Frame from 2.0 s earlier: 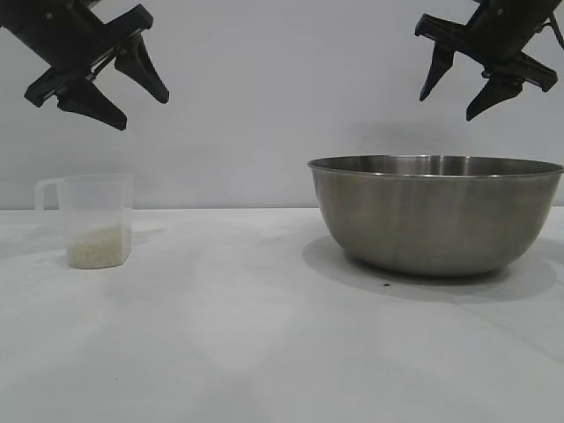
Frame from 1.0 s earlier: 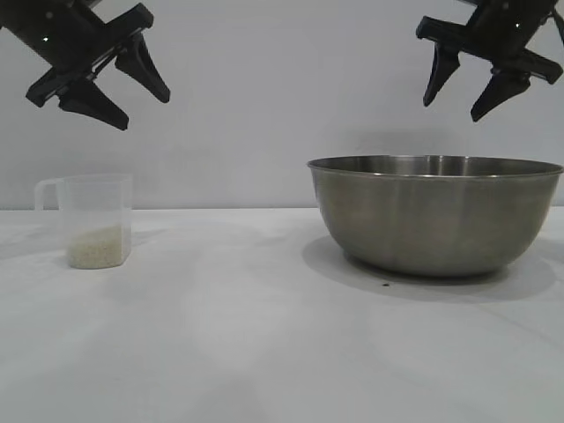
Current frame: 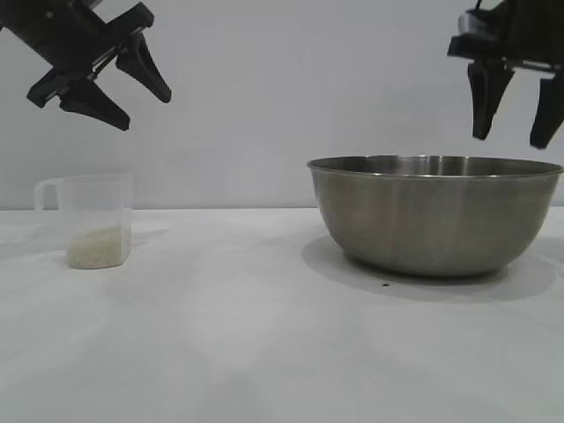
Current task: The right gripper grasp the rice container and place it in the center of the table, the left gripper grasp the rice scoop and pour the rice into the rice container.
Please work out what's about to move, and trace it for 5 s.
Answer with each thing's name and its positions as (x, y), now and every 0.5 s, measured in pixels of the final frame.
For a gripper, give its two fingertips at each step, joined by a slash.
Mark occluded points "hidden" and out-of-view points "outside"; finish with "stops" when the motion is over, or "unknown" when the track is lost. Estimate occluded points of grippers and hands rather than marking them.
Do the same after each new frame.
stainless steel bowl: (435, 214) (420, 212) (391, 209) (326, 216) (301, 219) stops
right gripper: (480, 138)/(538, 148) (481, 180)/(527, 187) (477, 200)/(493, 205) (427, 201)/(436, 205) (388, 209)/(418, 217) (385, 128)/(436, 139) outside outside outside outside outside

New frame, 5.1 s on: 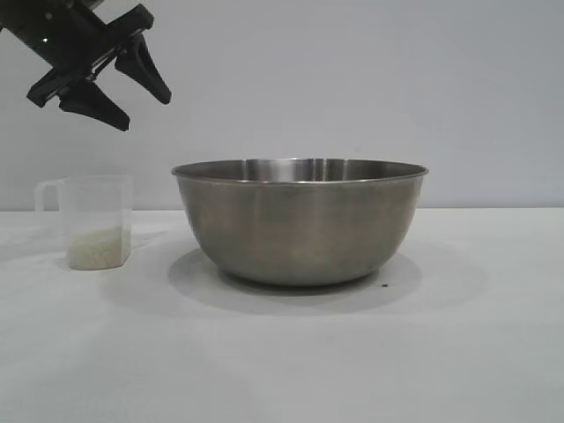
left gripper: (126, 130)/(168, 102) (125, 110)/(160, 88) (119, 56)/(136, 50) outside outside outside outside outside outside outside outside

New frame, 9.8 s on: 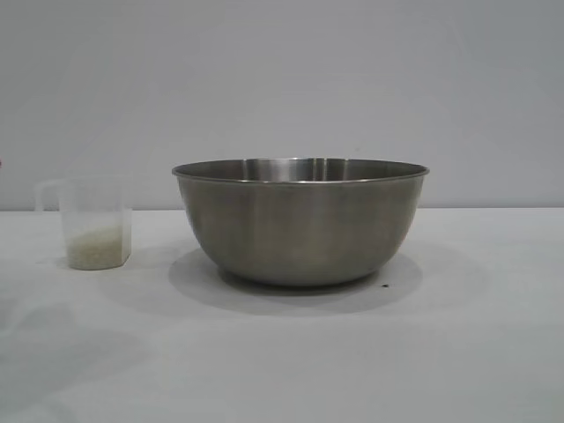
clear plastic measuring cup: (93, 220) (93, 220) (93, 220) (93, 220) (93, 220) (93, 220) (93, 220) (97, 221) (108, 221) (114, 221) (115, 221)
left gripper: outside outside outside (26, 210)/(0, 194) (31, 207)/(3, 185) (38, 209)/(10, 183) (51, 212)/(26, 188) (62, 201)/(38, 181) (75, 200)/(58, 185) (83, 203)/(72, 192) (83, 203)/(72, 192)

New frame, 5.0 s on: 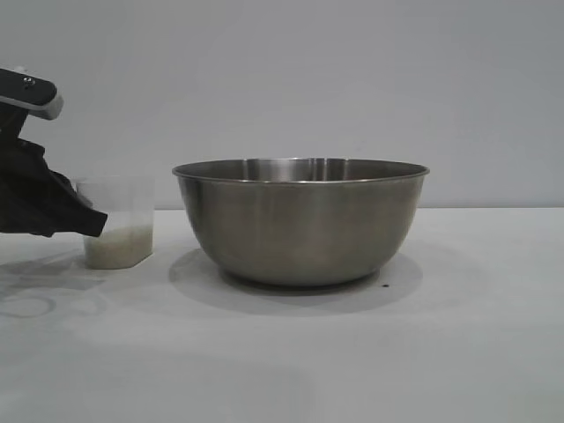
clear plastic measuring cup: (115, 221) (115, 221) (117, 221) (119, 217) (121, 180) (174, 87) (224, 38) (277, 51) (289, 106) (284, 112) (277, 111)
left gripper: (83, 203)/(72, 192) (84, 202)/(73, 192) (86, 201)/(76, 190) (94, 187)/(85, 178) (102, 144)/(94, 136) (160, 48)/(152, 42) (204, 2)/(199, 1) (275, 0)/(274, 0) (316, 62)/(320, 53) (317, 70)/(323, 59) (314, 75)/(321, 64)

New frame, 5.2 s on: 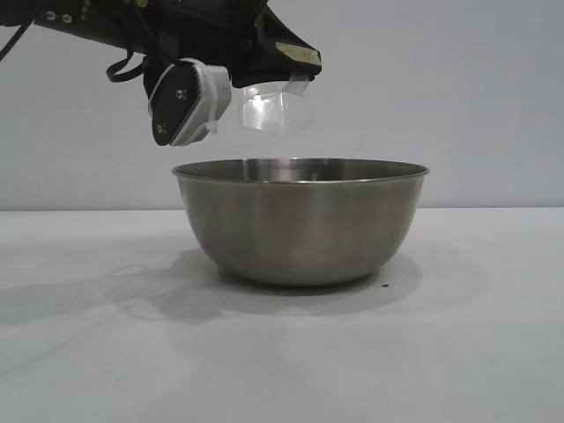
clear plastic measuring cup: (274, 110) (270, 93) (263, 59) (220, 42) (134, 61) (97, 124) (88, 215) (100, 219) (96, 221) (83, 221) (82, 221)
left gripper: (313, 77)/(320, 66) (296, 59)/(302, 49) (265, 25)/(266, 17) (201, 6)/(197, 2) (104, 33)/(97, 26) (64, 95)/(57, 88) (54, 184)/(47, 177) (66, 191)/(56, 183) (66, 195)/(45, 175) (45, 199)/(17, 175) (30, 220)/(4, 192)

